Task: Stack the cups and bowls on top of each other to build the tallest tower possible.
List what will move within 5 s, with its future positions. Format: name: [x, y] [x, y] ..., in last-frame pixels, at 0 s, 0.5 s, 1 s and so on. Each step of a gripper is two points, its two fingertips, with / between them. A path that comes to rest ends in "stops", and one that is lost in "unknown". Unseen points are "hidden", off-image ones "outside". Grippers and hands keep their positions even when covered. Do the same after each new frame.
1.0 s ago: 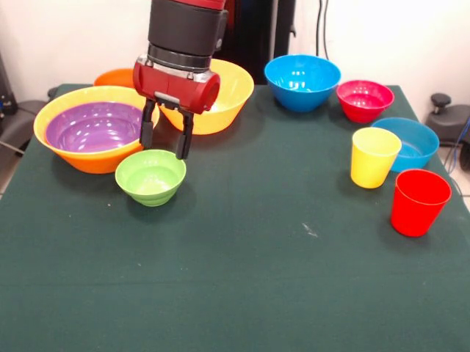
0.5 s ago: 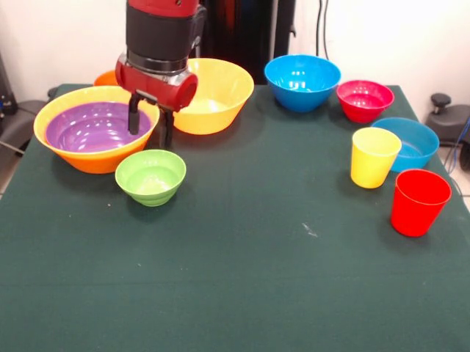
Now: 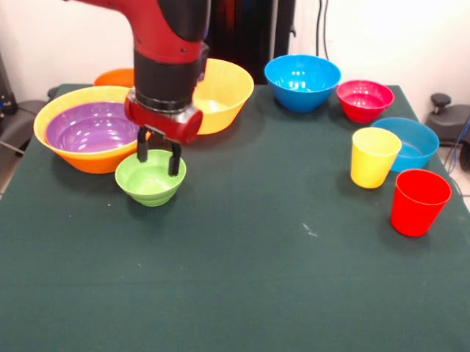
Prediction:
small green bowl: [151, 177] [151, 177] [151, 177] [151, 177] [146, 183] [146, 183] [137, 187] [121, 197] [120, 192] [118, 182] [110, 146]
gripper: [179, 181]/[157, 171] [188, 189]/[166, 179] [187, 192]/[165, 182] [180, 213]/[158, 202] [174, 221]/[152, 210] [174, 221]/[152, 210] [149, 223]/[147, 222] [144, 230]/[141, 228] [143, 230]/[140, 229] [146, 202]/[146, 202] [136, 150]/[136, 150]

